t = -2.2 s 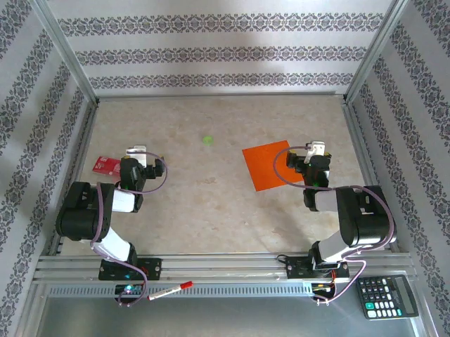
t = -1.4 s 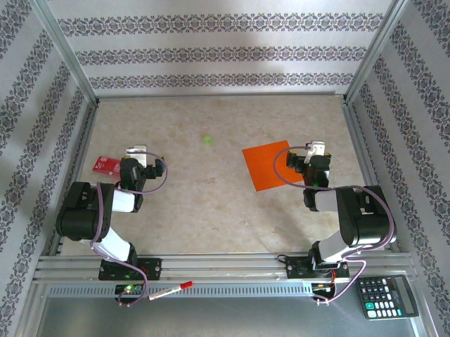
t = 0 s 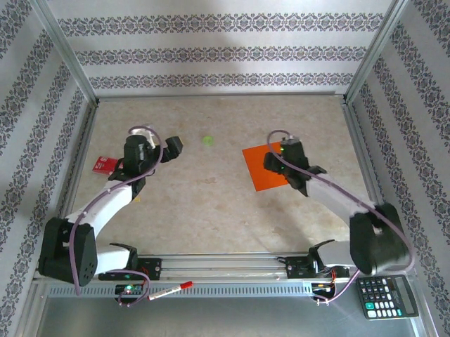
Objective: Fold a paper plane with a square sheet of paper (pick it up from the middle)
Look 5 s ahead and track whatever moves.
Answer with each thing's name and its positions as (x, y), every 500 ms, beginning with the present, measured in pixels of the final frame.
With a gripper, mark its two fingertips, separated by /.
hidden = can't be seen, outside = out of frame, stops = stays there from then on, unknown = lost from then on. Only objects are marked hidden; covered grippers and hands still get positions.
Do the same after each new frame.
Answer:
orange square paper sheet: (272, 165) (272, 165) (271, 166) (243, 177) (228, 184) (219, 187) (219, 187) (219, 187) (219, 187) (219, 187) (224, 188)
robot's left gripper: (157, 145)/(177, 140) (168, 153)/(188, 148) (167, 156)/(188, 151) (159, 157)/(181, 152) (161, 164)/(184, 161) (203, 175)/(223, 187) (209, 178)/(226, 193) (210, 180)/(226, 195) (211, 180)/(225, 196) (211, 182)/(224, 195) (224, 189)/(228, 192)
robot's right gripper: (271, 158)/(288, 161) (264, 160)/(276, 162) (258, 171)/(269, 170) (234, 185)/(242, 183) (220, 181)/(230, 180) (278, 149)/(300, 154) (281, 151)/(303, 158) (280, 152)/(301, 158) (280, 154)/(301, 160) stops

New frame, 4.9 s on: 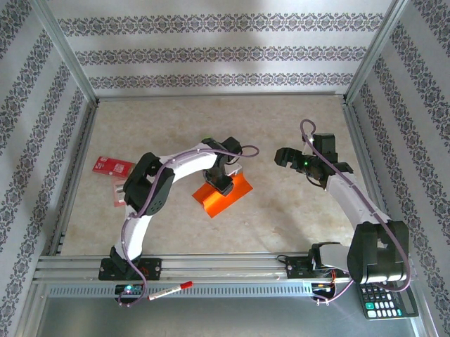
robot's left gripper: (218, 188)/(224, 194) (231, 178)/(233, 178) (227, 188)/(230, 187) (217, 194)/(221, 193) (216, 194)/(222, 193) (212, 193)/(223, 191) (212, 193)/(221, 192) (212, 193)/(217, 193) stops
robot's right gripper: (279, 156)/(299, 163) (273, 155)/(294, 160) (245, 174)/(258, 177) (232, 181)/(239, 184) (229, 182)/(233, 183) (226, 180)/(230, 181) (219, 176)/(223, 178) (229, 171)/(234, 173) (231, 176)/(236, 178) (234, 185)/(239, 187) (232, 187)/(236, 189)

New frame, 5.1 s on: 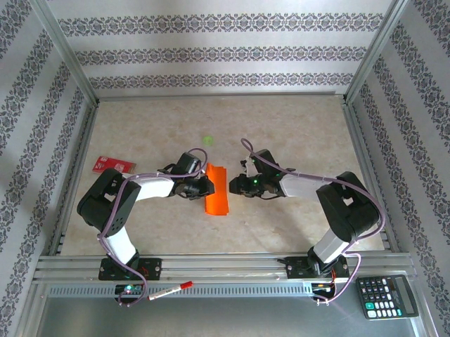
robot's right gripper: (229, 190)/(233, 192) (222, 202)/(225, 203) (223, 209)/(224, 210) (223, 209)/(224, 210) (223, 208)/(225, 209) (236, 195)/(239, 196) (239, 190)/(242, 191) (233, 179)/(236, 181) stops

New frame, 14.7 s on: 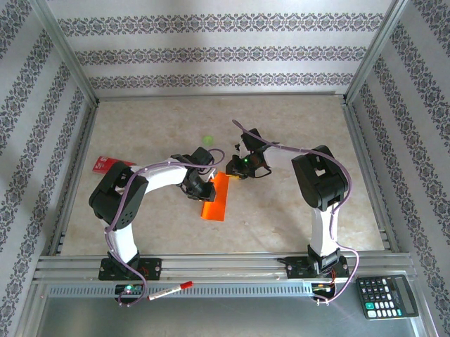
robot's left gripper: (208, 201)/(211, 202) (207, 201)/(211, 202) (208, 201)/(211, 202) (208, 201)/(211, 202) (207, 201)/(211, 202) (207, 201)/(211, 202) (207, 201)/(214, 202) (197, 195)/(208, 197) (212, 199)/(216, 199) (205, 205)/(209, 205) (207, 205)/(209, 204)
robot's right gripper: (227, 174)/(230, 175) (227, 169)/(230, 171) (229, 181)/(229, 181) (222, 192)/(222, 192) (221, 195)/(221, 195) stops

